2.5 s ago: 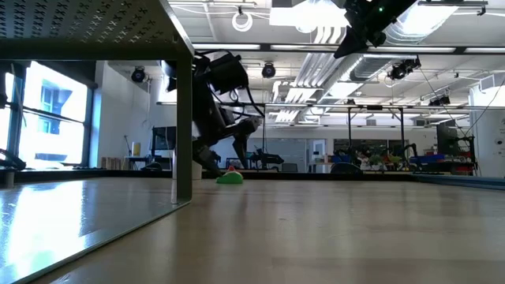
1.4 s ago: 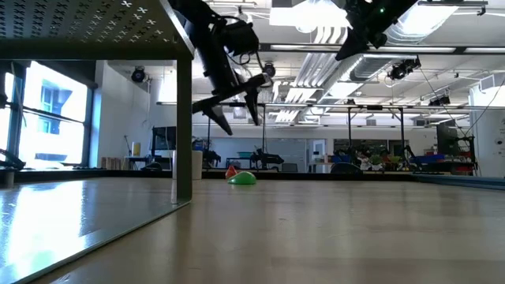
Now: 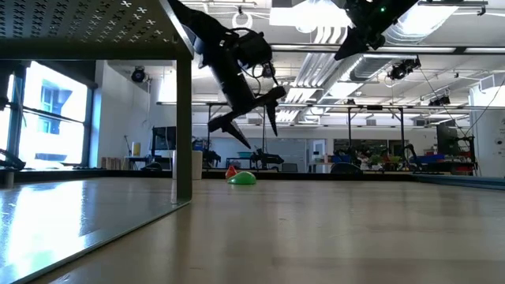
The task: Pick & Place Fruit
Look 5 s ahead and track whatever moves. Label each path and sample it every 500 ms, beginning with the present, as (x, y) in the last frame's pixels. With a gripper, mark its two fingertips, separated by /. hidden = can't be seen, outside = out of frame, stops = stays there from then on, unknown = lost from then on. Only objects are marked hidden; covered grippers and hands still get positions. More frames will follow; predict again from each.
robot's left gripper: (252, 143)/(277, 131) (260, 141)/(277, 133) (257, 143)/(275, 135) (251, 148)/(270, 141) (248, 167)/(269, 161) (242, 175)/(265, 169) (242, 151)/(264, 145) (252, 147)/(270, 142) (260, 144)/(267, 141) (251, 146)/(254, 147) (245, 150)/(251, 145)

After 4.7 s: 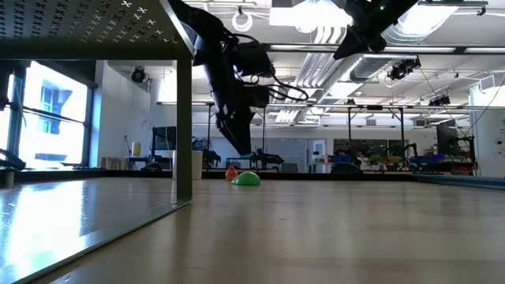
green toy pear: (247, 179) (247, 179) (247, 179) (247, 179) (246, 179) (245, 178) (244, 175) (245, 163) (252, 112) (252, 67) hidden
robot's left gripper: (246, 150)/(251, 149) (248, 149)/(254, 146) (247, 149)/(257, 145) (244, 166)/(256, 159) (244, 182)/(256, 178) (242, 182)/(253, 181) (243, 183)/(251, 182) (245, 166)/(255, 161) (252, 127)/(262, 112) (252, 63)/(259, 43) outside

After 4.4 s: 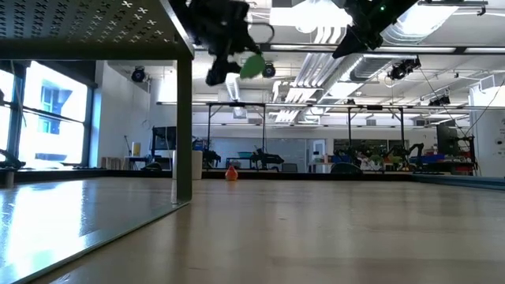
robot's left gripper: (255, 77)/(263, 58) (236, 10)/outside outside outside outside outside outside outside outside (210, 10)/outside (212, 68)/(229, 61)

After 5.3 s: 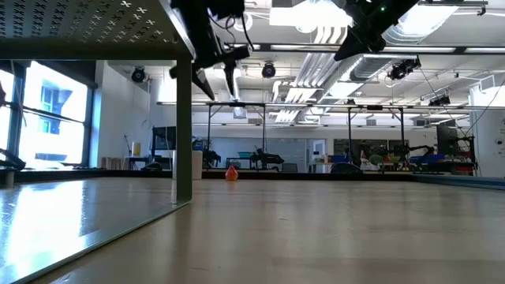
robot's left gripper: (214, 93)/(231, 89) (231, 125)/(249, 122) (229, 151)/(247, 149) (225, 161)/(243, 159) (227, 163)/(244, 161) (223, 162)/(240, 158) (226, 174)/(242, 168) (238, 161)/(253, 154) (225, 159)/(242, 154) (228, 158)/(238, 155) (239, 156)/(240, 155)

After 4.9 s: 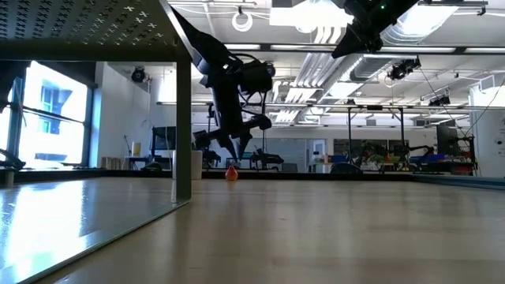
robot's left gripper: (236, 156)/(240, 155) (268, 133)/(268, 133) (255, 97)/(255, 97) (245, 101)/(245, 100) (267, 74)/(268, 73) (269, 61)/(269, 61) (245, 75)/(245, 75) (225, 57)/(225, 57) (195, 21)/(195, 21) (197, 26)/(197, 26) (197, 26)/(197, 26)
robot's right gripper: (333, 57)/(333, 57) (333, 57)/(333, 57) (333, 57)/(333, 57) (333, 57)/(333, 57) (333, 57)/(333, 57) (319, 53)/(319, 53) (275, 94)/(275, 94) (262, 98)/(262, 98) (249, 118)/(249, 119) (245, 119)/(245, 119) (251, 129)/(251, 129)

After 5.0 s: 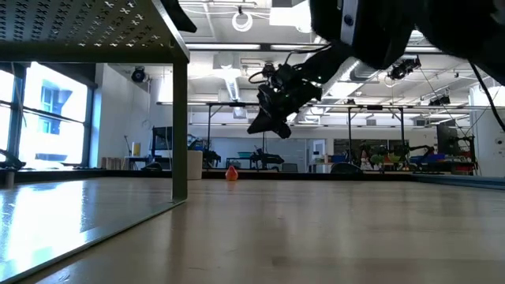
robot's left gripper: (197, 26)/(197, 26) (197, 26)/(197, 26) (197, 27)/(197, 27) (204, 42)/(204, 42) (217, 63)/(217, 63) (219, 87)/(219, 87) (241, 102)/(241, 102) (246, 98)/(246, 98) (253, 107)/(253, 107) stops
robot's right gripper: (251, 129)/(251, 129) (238, 145)/(238, 145) (247, 145)/(247, 146) (256, 96)/(257, 96) (269, 73)/(269, 73) (293, 49)/(293, 49) (316, 23)/(316, 23) (324, 31)/(324, 31) (327, 35)/(327, 35) (330, 38)/(330, 38) (330, 38)/(330, 38)

